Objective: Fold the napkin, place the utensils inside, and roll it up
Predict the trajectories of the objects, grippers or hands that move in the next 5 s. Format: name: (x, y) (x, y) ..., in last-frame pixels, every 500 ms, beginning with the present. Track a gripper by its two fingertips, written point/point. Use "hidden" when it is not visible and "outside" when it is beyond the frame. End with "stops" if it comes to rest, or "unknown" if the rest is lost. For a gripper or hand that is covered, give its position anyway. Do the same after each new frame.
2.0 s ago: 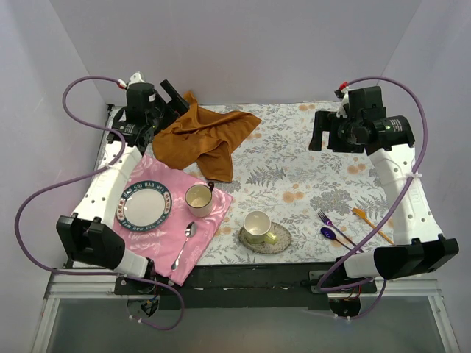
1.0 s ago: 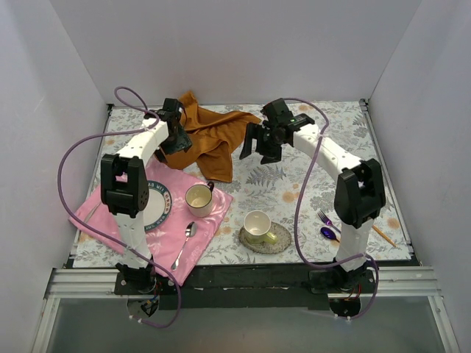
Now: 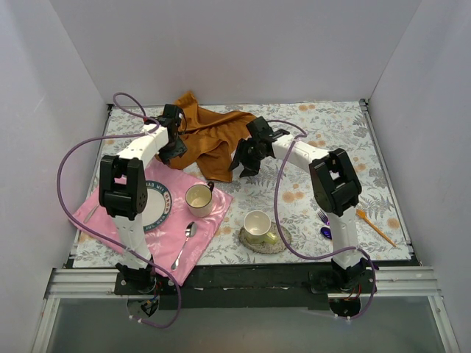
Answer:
brown cloth napkin: (205, 137) (205, 137) (205, 137) (205, 137) (210, 135) (210, 133) (222, 135) (229, 139) (230, 140) (230, 140) (232, 135)
robot's left gripper: (168, 163)/(178, 157) (168, 164)/(178, 157) (169, 170)/(178, 165) (173, 165)/(174, 165) (176, 141)/(177, 140) (177, 126)/(178, 125) (185, 107)/(186, 106) (191, 126)/(193, 125) (194, 128)/(195, 126) (195, 128)/(196, 126) (195, 118)/(196, 117)
robot's right gripper: (229, 171)/(240, 176) (225, 175)/(236, 180) (226, 176)/(237, 181) (224, 176)/(236, 183) (223, 177)/(233, 185) (230, 178)/(230, 178) (277, 163)/(277, 163) (283, 178)/(291, 177) (272, 180)/(286, 180) (273, 186)/(284, 187) (280, 164)/(280, 164)

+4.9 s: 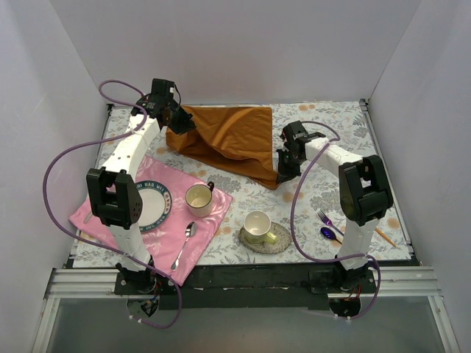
brown cloth napkin: (230, 140) (236, 123) (253, 104) (275, 92) (237, 101) (240, 149) (257, 150) (269, 152) (272, 152) stops
robot's left gripper: (195, 127)/(196, 126) (195, 86)/(195, 84) (197, 34)/(198, 33) (183, 5)/(184, 4) outside (213, 58)/(213, 57) (233, 82)/(233, 82) (238, 102)/(239, 101) (239, 99)/(242, 94) (231, 101)/(241, 91) (252, 124)/(256, 121)
robot's right gripper: (278, 182)/(278, 182) (299, 128)/(299, 128) (353, 81)/(353, 81) (363, 81)/(363, 81) (353, 99)/(353, 99) (335, 129)/(335, 129) (343, 147)/(343, 147) (345, 152)/(345, 152) (354, 150)/(354, 150) (351, 152)/(370, 155) (299, 161)/(313, 161)

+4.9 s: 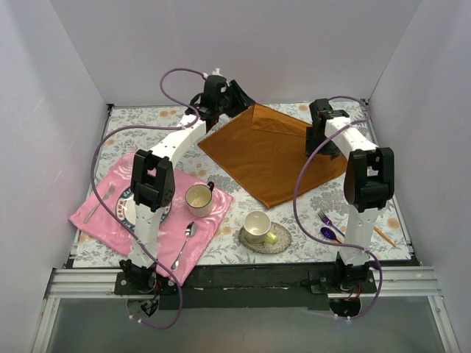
robot's left gripper: (247, 107)/(254, 102) (243, 152)/(247, 151) (254, 180)/(269, 177) (258, 183)/(273, 184) (257, 176)/(278, 178) (270, 195)/(287, 203) (267, 197)/(276, 202) (277, 183)/(279, 184) (262, 174)/(263, 174) (261, 167)/(270, 170) (254, 163)/(265, 165)
robot's right gripper: (314, 159)/(331, 159) (285, 177)/(302, 179) (291, 190)/(304, 198) (289, 191)/(296, 197) (281, 145)/(291, 155) (297, 186)/(310, 196) (296, 191)/(308, 200) (295, 194)/(301, 199) (281, 189)/(287, 194) (274, 181)/(280, 189) (272, 180)/(277, 187)

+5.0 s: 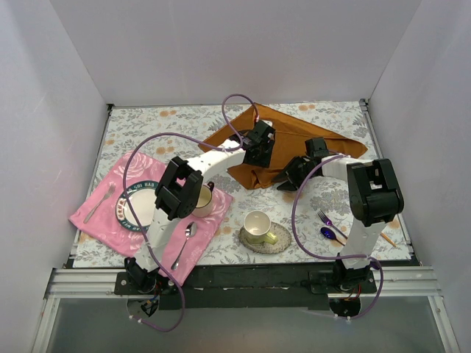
brown cloth napkin: (274, 146) (274, 146) (275, 149) (277, 152) (279, 155) (279, 158) (273, 161) stops
robot's left gripper: (254, 163)/(265, 165) (250, 162)/(262, 164) (245, 162)/(258, 164) (237, 157)/(251, 154) (231, 155)/(243, 151) (223, 156)/(232, 152) (214, 166)/(227, 161) (227, 158)/(239, 152) (226, 168)/(237, 162) stops
robot's right gripper: (272, 180)/(277, 187) (274, 181)/(275, 183) (276, 183)/(277, 183) (283, 198)/(283, 198) (293, 216)/(293, 216) (298, 219)/(298, 219) (297, 202)/(309, 206) (281, 137)/(292, 143) (263, 137)/(266, 138) (262, 134)/(264, 136) (278, 115)/(280, 117)

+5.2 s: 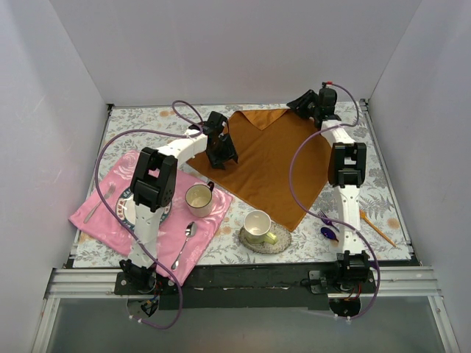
robot's left gripper: (224, 168)/(236, 162) (239, 152)/(250, 143) (254, 135)/(256, 132) (259, 136)/(260, 135) (261, 130)/(262, 128) (262, 126)/(264, 124) (250, 110)/(255, 106) (244, 94)/(253, 85) (221, 113)/(238, 104) (196, 143)/(215, 136) (186, 151)/(205, 142)
robot's right gripper: (288, 104)/(291, 108) (285, 113)/(289, 116) (283, 164)/(283, 164) (283, 183)/(283, 183) (284, 187)/(284, 187) (285, 188)/(285, 188) (289, 200)/(289, 200) (298, 173)/(304, 175) (304, 202)/(317, 208) (296, 224)/(304, 229) (291, 227)/(298, 232)

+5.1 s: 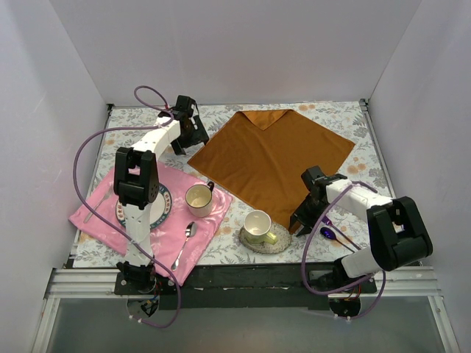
brown cloth napkin: (273, 161) (273, 161) (273, 160) (273, 160) (271, 160) (275, 151) (304, 99) (290, 124) (286, 141) (290, 143) (298, 131)
robot's left gripper: (185, 153)/(204, 144) (185, 159)/(204, 149) (184, 160)/(203, 154) (185, 163)/(203, 160) (193, 161)/(198, 159) (213, 135)/(214, 134) (240, 58)/(241, 57) (225, 107)/(226, 106) (212, 156)/(213, 155) (214, 158)/(215, 157) (267, 79)/(268, 78)
robot's right gripper: (290, 229)/(297, 235) (292, 233)/(293, 234) (295, 222)/(295, 222) (293, 220)/(293, 220) (293, 217)/(293, 217) (292, 173)/(292, 173) (357, 64)/(357, 64) (310, 174)/(310, 174) (307, 206)/(307, 206) (319, 213)/(319, 213) (336, 153)/(336, 153)

